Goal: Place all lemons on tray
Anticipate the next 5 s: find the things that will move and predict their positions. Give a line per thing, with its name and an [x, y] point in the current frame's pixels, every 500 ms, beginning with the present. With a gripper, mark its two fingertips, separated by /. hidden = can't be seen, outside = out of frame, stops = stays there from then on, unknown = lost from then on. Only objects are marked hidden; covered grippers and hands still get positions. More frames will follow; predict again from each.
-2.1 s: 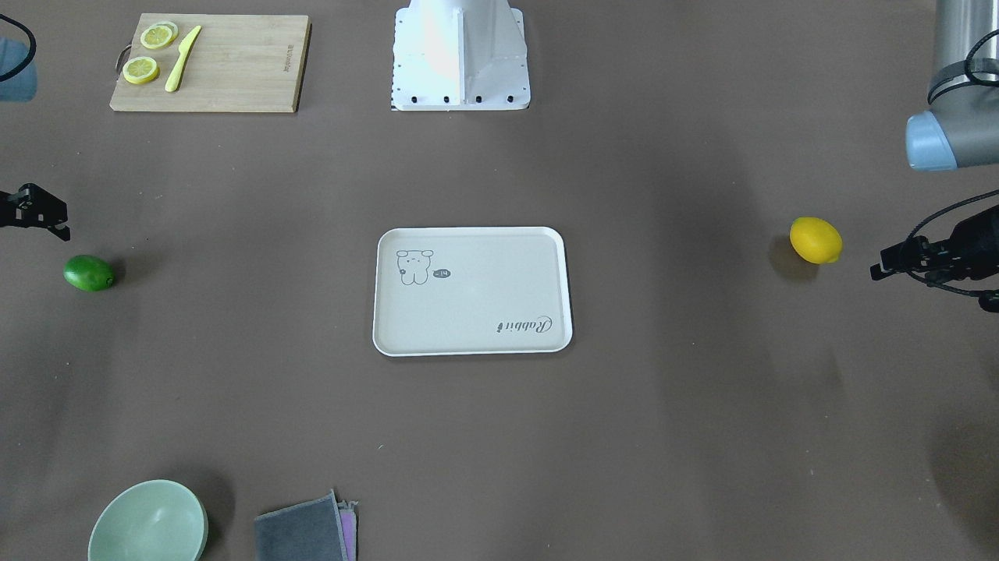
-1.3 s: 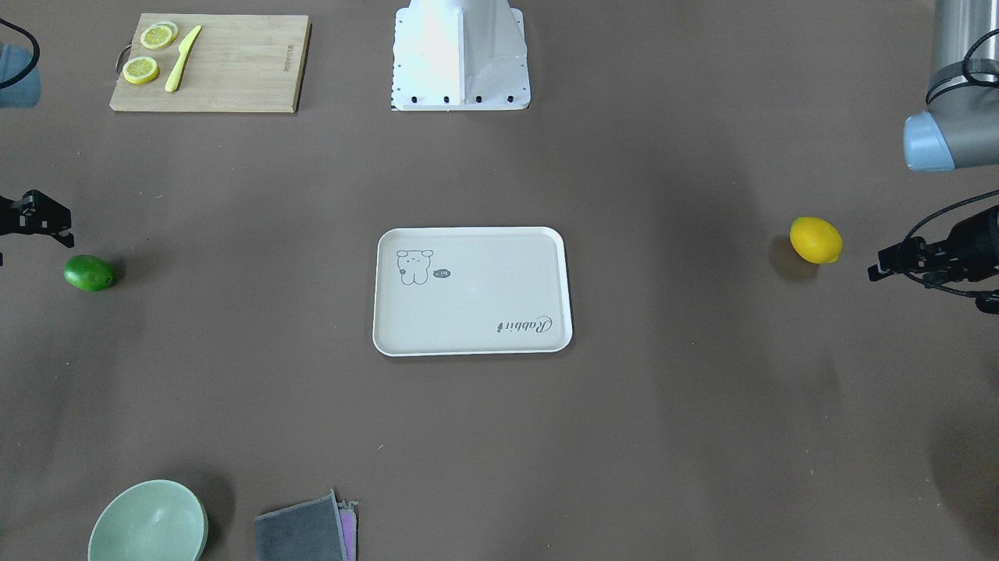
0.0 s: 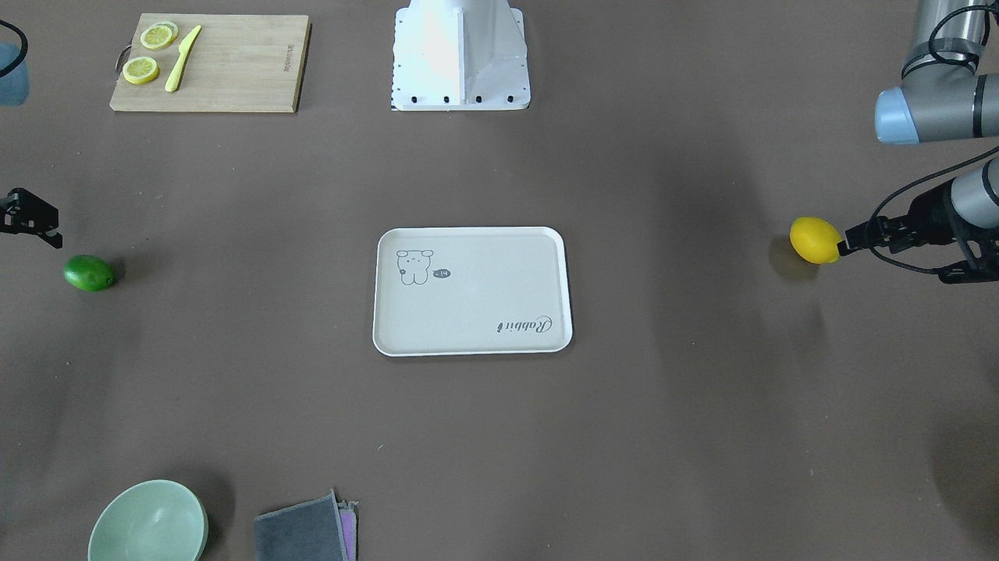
yellow lemon: [816, 240] [816, 240] [816, 240] [816, 240] [813, 241] [777, 247] [694, 245] [577, 235] [537, 236] [531, 238] [524, 240]
robot's left gripper: [890, 248]/[842, 250] [872, 236]/[826, 243] [859, 229]/[814, 236] [848, 227]/[803, 233] [837, 227]/[793, 232] [806, 232]/[775, 235] [700, 233]/[669, 238] [581, 221]/[548, 226] [550, 223]/[516, 226] [579, 242]/[532, 251] [744, 322]/[701, 341]
robot's right gripper: [58, 243]/outside [58, 243]/outside [57, 242]/outside [55, 241]/outside [53, 240]/outside [54, 239]/outside [54, 239]/outside [55, 240]/outside [62, 256]/outside [66, 259]/[3, 278] [67, 259]/[4, 278]

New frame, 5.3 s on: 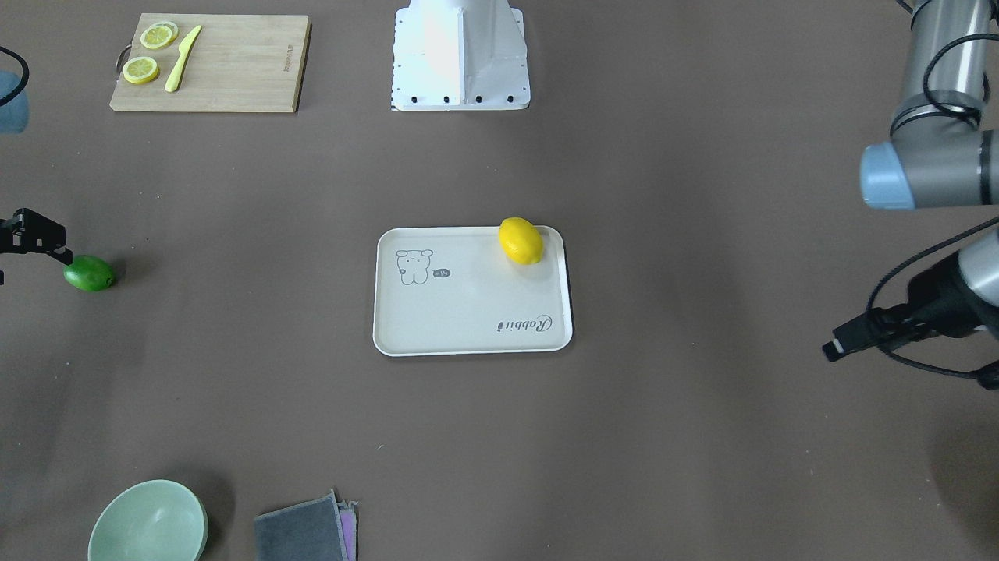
robot's left gripper: [877, 346]/[824, 353] outside outside outside outside outside stops
robot's right gripper: [68, 260]/[5, 278] [62, 256]/outside [84, 251]/[25, 268] [190, 245]/[132, 263] [158, 236]/[103, 271] [78, 241]/[31, 288] [78, 229]/[39, 276] [96, 232]/[61, 278] [101, 242]/[67, 287] [99, 250]/[64, 296] [93, 258]/[59, 301]

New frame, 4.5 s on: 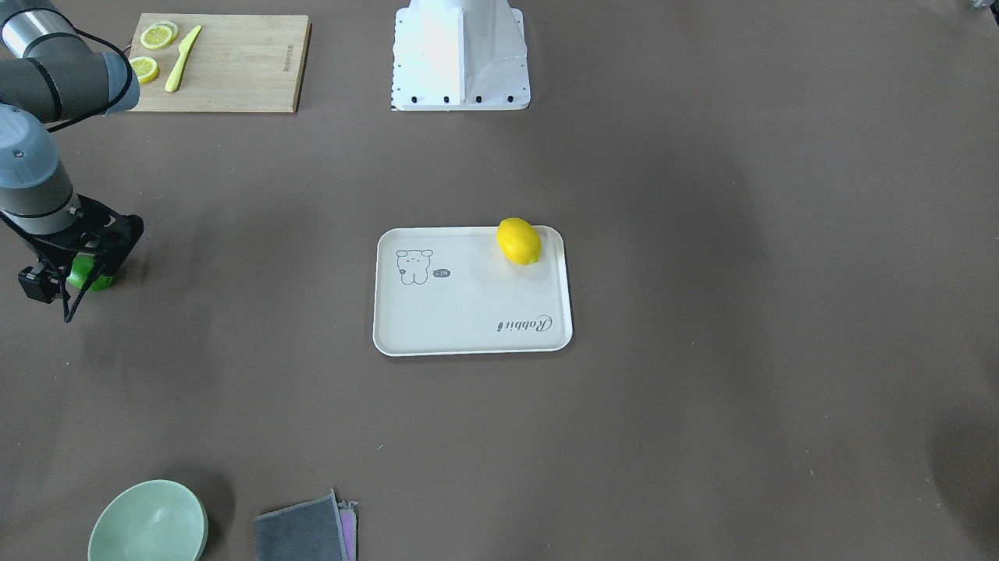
green lime: [89, 273] [89, 273] [89, 273] [89, 273] [149, 254] [241, 224] [321, 211] [347, 210] [368, 207] [377, 209] [378, 213]
robot's right gripper: [99, 250]/[65, 295] [93, 257]/[60, 301] [93, 260]/[60, 302] [90, 263]/[67, 291] [120, 250]/[94, 277] [231, 221]/[198, 238] [339, 203]/[304, 211] [383, 210]/[348, 215] [398, 207]/[363, 212] [387, 182]/[351, 187] [379, 165]/[344, 170]

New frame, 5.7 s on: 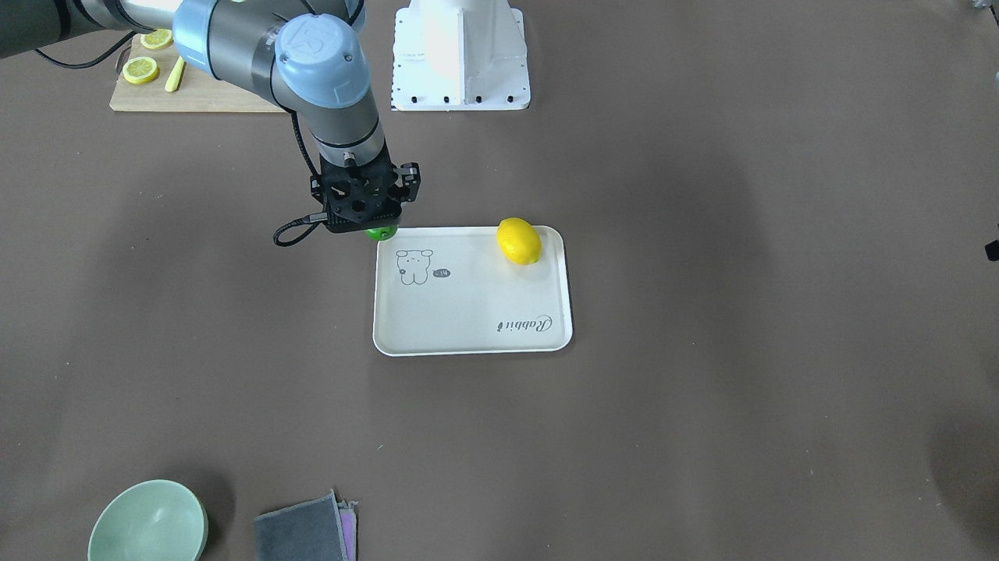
green lime: [379, 220] [396, 239] [413, 259] [423, 270] [432, 279] [441, 289] stops
robot's right gripper: [396, 213]/[362, 218] [415, 240]/[381, 245] [431, 258]/[397, 261] [449, 265]/[416, 268] [463, 264]/[410, 269] [462, 265]/[404, 271] [357, 277]/[293, 281] [165, 273]/[93, 277] outside outside outside

